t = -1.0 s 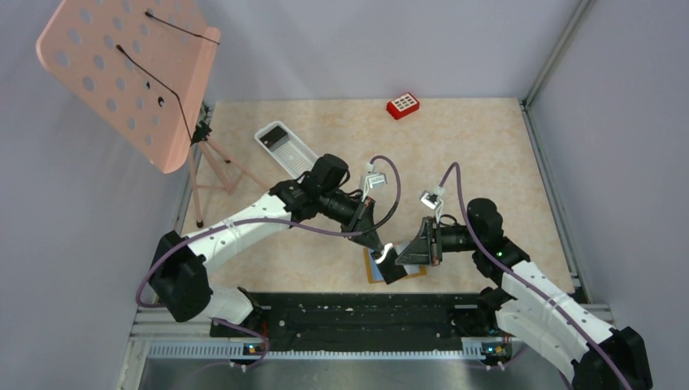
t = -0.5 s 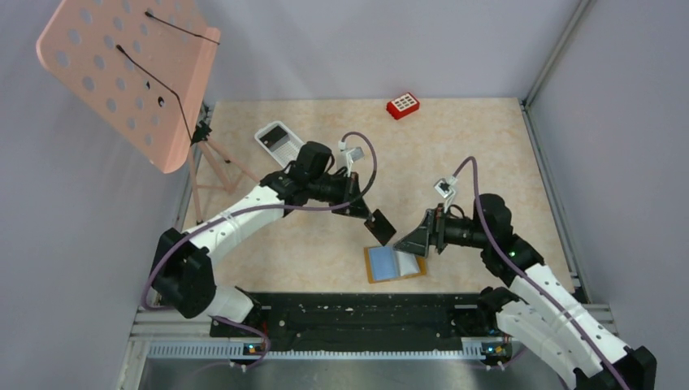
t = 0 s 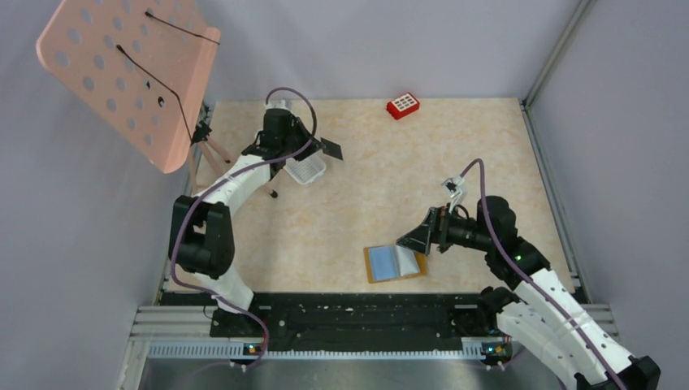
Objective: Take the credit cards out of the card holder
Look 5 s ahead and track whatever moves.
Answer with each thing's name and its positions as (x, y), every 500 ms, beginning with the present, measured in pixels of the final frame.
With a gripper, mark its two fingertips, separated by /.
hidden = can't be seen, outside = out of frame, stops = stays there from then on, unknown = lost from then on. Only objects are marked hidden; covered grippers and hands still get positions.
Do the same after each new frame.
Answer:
black credit card: (332, 149) (304, 126) (284, 128) (277, 133) stops
robot's left gripper: (322, 146)/(322, 146) (294, 122)/(294, 122) (276, 123)/(276, 123) (267, 125)/(267, 125) (265, 129)/(265, 129) (266, 132)/(266, 132) (266, 130)/(266, 130) (264, 134)/(266, 131) (262, 135)/(266, 130) (260, 134)/(265, 128) (282, 139)/(286, 136)

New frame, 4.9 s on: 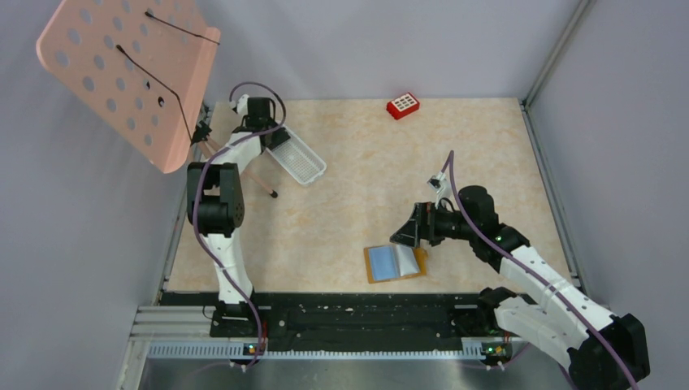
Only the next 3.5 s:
robot's left gripper: (277, 136)/(280, 133) (288, 143)/(291, 141) (285, 148)/(287, 146) (280, 141)/(282, 140) (287, 144)/(290, 142) (316, 149)/(337, 142) (326, 195)/(348, 199) (319, 211)/(340, 215)
robot's right gripper: (391, 237)/(408, 233) (391, 238)/(408, 233) (391, 236)/(408, 231) (391, 236)/(408, 232) (391, 236)/(409, 231) (400, 233)/(422, 229) (422, 222)/(448, 220) (429, 218)/(453, 217)

